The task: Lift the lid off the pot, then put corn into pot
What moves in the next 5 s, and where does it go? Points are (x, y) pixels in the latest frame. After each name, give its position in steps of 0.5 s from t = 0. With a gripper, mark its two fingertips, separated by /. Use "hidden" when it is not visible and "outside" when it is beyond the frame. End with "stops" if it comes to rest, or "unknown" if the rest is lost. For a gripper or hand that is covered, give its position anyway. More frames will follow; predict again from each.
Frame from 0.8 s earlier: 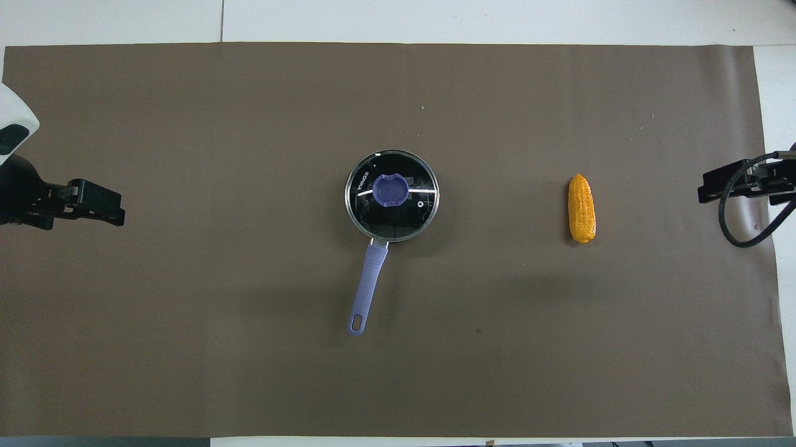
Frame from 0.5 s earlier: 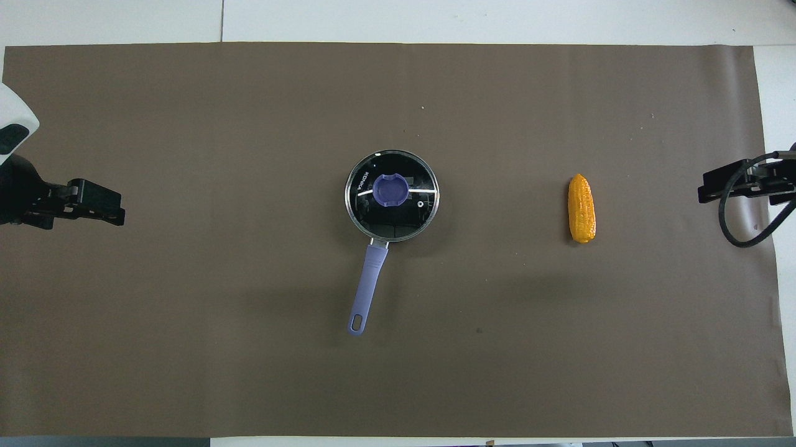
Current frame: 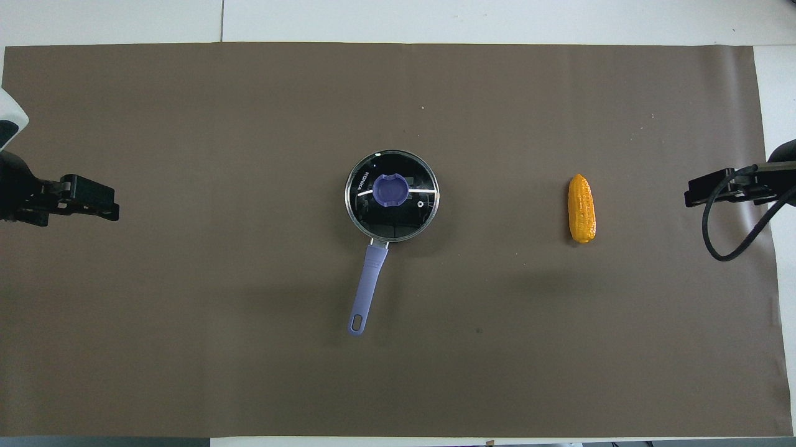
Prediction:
glass lid with purple knob: (392, 195) (392, 195) (392, 195) (392, 195) (392, 195) (392, 195) (392, 195) (392, 195) (389, 194) (383, 190) (230, 156)
yellow corn cob: (581, 209) (581, 209) (581, 209) (578, 208) (575, 197) (564, 196) (557, 196) (555, 194) (554, 194) (551, 195) hidden
robot's left gripper: (111, 211)/(43, 217) (260, 180)/(199, 187) (406, 174)/(355, 177) (410, 174)/(359, 175) (414, 184)/(365, 183) (415, 185)/(366, 185) (411, 189)/(369, 188) (409, 190)/(372, 189) (408, 190)/(373, 189) (401, 182)/(363, 183) (242, 143)/(203, 150)
robot's right gripper: (755, 198)/(691, 199) (651, 193)/(602, 201) (613, 203)/(570, 207) (587, 207)/(563, 209) (580, 195)/(562, 197) (567, 196)/(548, 198) (564, 197)/(545, 199) (563, 194)/(544, 196) (562, 195)/(544, 197) (561, 195)/(542, 197) (488, 177)/(466, 179)

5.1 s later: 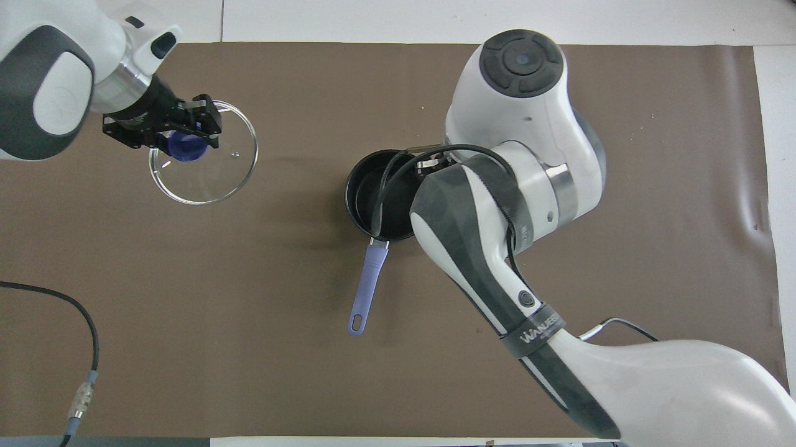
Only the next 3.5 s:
glass lid with purple knob: (203, 151) (129, 185) (136, 210) (146, 217) stops
robot's left gripper: (216, 141)/(177, 148) (133, 178)/(98, 183) (139, 204)/(106, 206) (151, 212)/(119, 214) (152, 211)/(120, 213) (155, 188)/(108, 189) (130, 177)/(70, 179) (109, 224)/(43, 225)
robot's right gripper: (469, 179)/(448, 181) (404, 193)/(384, 194) (404, 200)/(385, 201) (421, 186)/(380, 187) (525, 164)/(468, 165) (757, 191)/(681, 191) (737, 192)/(667, 195) (743, 194)/(674, 197)

